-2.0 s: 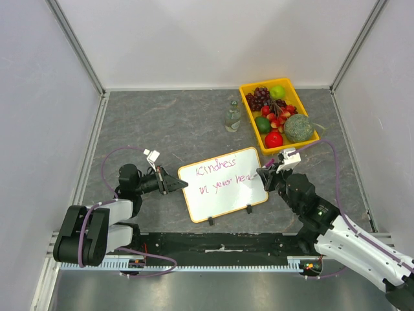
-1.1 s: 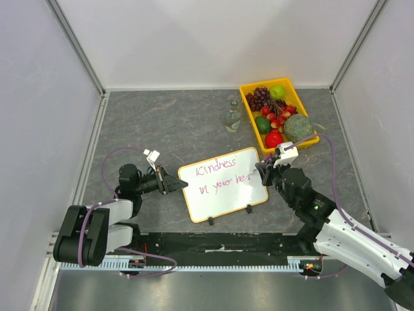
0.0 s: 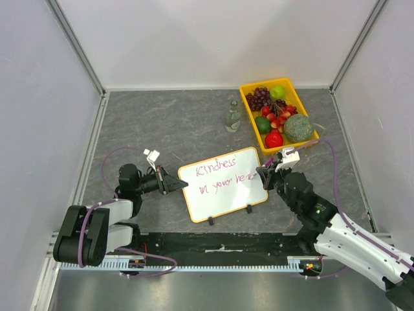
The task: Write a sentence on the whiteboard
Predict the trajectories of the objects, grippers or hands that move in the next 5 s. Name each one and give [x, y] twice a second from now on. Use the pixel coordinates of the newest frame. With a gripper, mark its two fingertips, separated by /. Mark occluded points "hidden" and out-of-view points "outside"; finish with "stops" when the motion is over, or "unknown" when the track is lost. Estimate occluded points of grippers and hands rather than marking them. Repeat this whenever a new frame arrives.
white marker with magenta cap: [261, 168] [261, 164] [262, 162] [264, 162] [266, 163] stops
robot's right gripper: [259, 168]/[259, 168] [260, 164]/[260, 164] [260, 161]/[260, 161] [262, 161]/[262, 161] [264, 162]/[264, 162] stops

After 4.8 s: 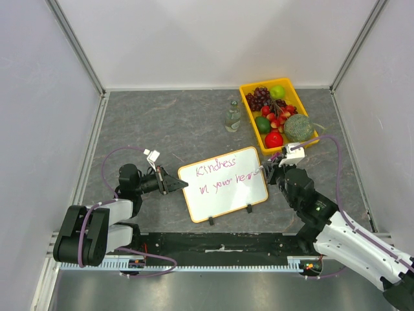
white marker with magenta cap: [267, 163] [268, 165] [269, 167] [272, 165] [273, 165] [274, 165] [274, 166] [267, 185] [261, 204] [263, 212] [266, 221]
robot's left gripper: [187, 184]/[187, 184] [187, 184]/[187, 184] [187, 184]/[187, 184] [187, 184]/[187, 184] [187, 184]/[187, 184] [187, 184]/[187, 184] [185, 182]/[189, 184] [178, 173]/[185, 178] [167, 150]/[177, 156] [168, 152]/[177, 157] [168, 154]/[178, 156]
robot's right gripper: [265, 162]/[265, 162] [266, 165]/[266, 165] [267, 167]/[267, 167] [269, 165]/[269, 165] [270, 158]/[270, 158] [268, 159]/[268, 159] [271, 165]/[271, 165] [261, 183]/[261, 183] [258, 210]/[258, 210] [253, 202]/[268, 207] [257, 187]/[275, 189]

